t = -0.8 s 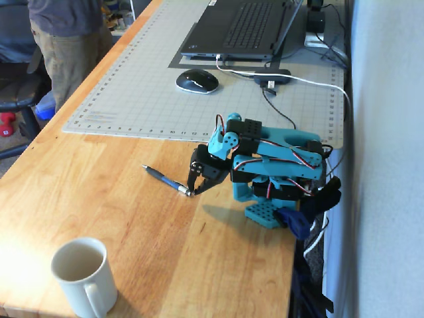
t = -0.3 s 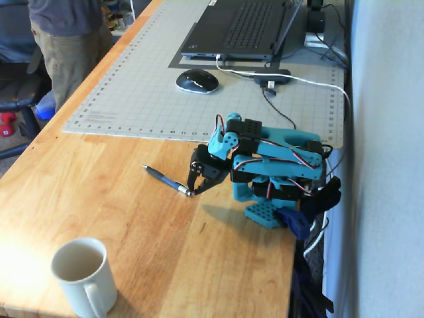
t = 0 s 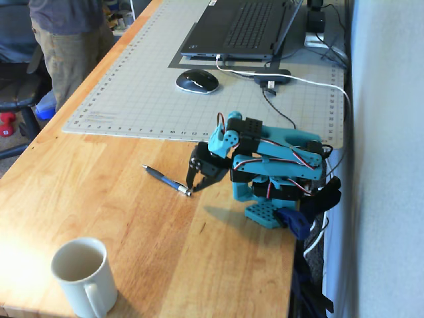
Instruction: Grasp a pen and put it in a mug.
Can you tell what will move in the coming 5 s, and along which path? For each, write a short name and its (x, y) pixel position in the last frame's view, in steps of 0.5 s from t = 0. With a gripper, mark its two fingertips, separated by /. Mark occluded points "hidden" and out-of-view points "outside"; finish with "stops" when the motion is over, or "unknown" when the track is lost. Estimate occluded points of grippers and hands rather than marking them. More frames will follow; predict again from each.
blue and black pen: (167, 180) (167, 180) (167, 180) (167, 180) (166, 181) (156, 178) (118, 160) (100, 179) (83, 198) (69, 218) (71, 242)
gripper: (192, 191)/(191, 191) (182, 176)/(173, 159) (167, 177)/(177, 157) (149, 178)/(166, 161) (155, 185)/(167, 174) (150, 179)/(153, 176) (96, 149)/(99, 146) (70, 134)/(69, 132) (72, 210)/(69, 207) (57, 209)/(55, 206) (58, 227)/(56, 223)

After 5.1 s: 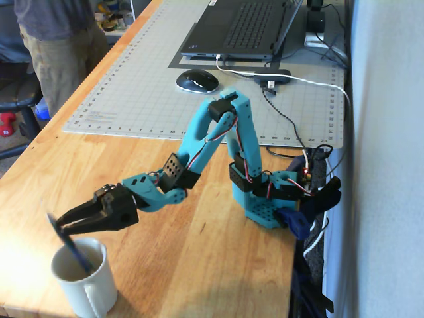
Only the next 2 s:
blue and black pen: (72, 246) (74, 260) stops
gripper: (59, 232)/(56, 224) (89, 212)/(86, 200) (113, 158)/(113, 158) (157, 173)/(157, 173) (186, 186)/(186, 186)

